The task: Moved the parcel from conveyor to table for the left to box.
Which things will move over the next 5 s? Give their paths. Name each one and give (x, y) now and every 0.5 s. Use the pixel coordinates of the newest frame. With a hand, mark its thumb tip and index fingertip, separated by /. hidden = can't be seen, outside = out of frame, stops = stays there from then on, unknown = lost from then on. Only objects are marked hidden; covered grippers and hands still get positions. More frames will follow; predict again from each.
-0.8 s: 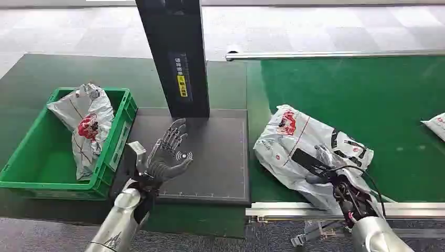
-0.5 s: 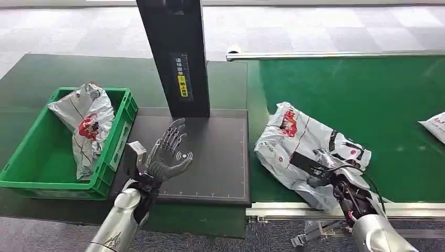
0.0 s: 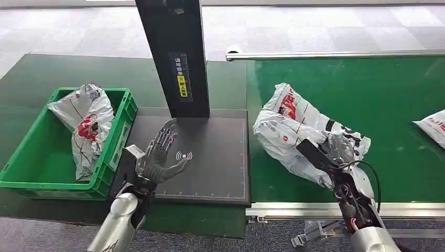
large white mailer bag with black SF logo: (309, 136) (336, 101) (295, 121) (254, 140) (233, 150) (220, 144) (207, 133) (201, 138) (192, 150) (188, 155) (190, 154)
white mailer bag with red print: (438, 130) (437, 132) (435, 134) (434, 136) (433, 139) (431, 141) (428, 143) (425, 145) (422, 147) (419, 148) (414, 150)
left robot hand: (188, 159)/(176, 134) (182, 147)/(163, 122) (167, 137)/(142, 116) (151, 128)/(120, 111) (122, 120)/(86, 108) (117, 117)/(79, 103) (155, 120)/(124, 96) (175, 120)/(150, 93) (177, 117)/(153, 90) (178, 118)/(154, 91) (179, 121)/(155, 94)
right robot hand: (316, 146)/(325, 133) (345, 132)/(368, 125) (307, 145)/(319, 133) (268, 157)/(271, 142) (248, 163)/(246, 145) (236, 155)/(235, 138) (223, 141)/(225, 123) (213, 145)/(212, 128) (202, 157)/(196, 132) (209, 157)/(200, 115) (213, 148)/(231, 109)

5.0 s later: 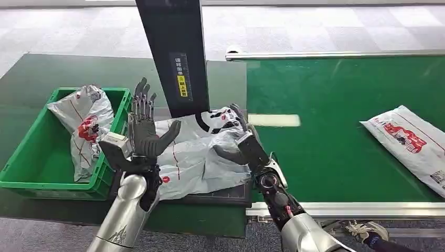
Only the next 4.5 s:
large white mailer bag with black SF logo: (190, 154) (192, 157) (190, 158) (188, 153) (188, 145) (166, 130) (129, 112) (91, 94) (92, 104) (89, 107)
white mailer bag with red print: (414, 150) (410, 150) (405, 151) (400, 151) (395, 151) (390, 151) (385, 151) (380, 151) (375, 151) (370, 152)
left robot hand: (179, 121)/(155, 94) (188, 150)/(167, 118) (186, 155)/(180, 131) (185, 153)/(182, 141) (176, 149)/(170, 140) (153, 139)/(147, 129) (125, 124)/(118, 114) (97, 108)/(90, 98) (92, 122)/(79, 114) (82, 119)/(68, 119)
right robot hand: (213, 148)/(231, 109) (268, 166)/(281, 134) (297, 182)/(316, 156) (304, 187)/(324, 170) (297, 184)/(322, 172) (294, 183)/(324, 170) (293, 183)/(323, 170) (292, 184)/(323, 169) (290, 182)/(322, 167) (286, 178)/(316, 163)

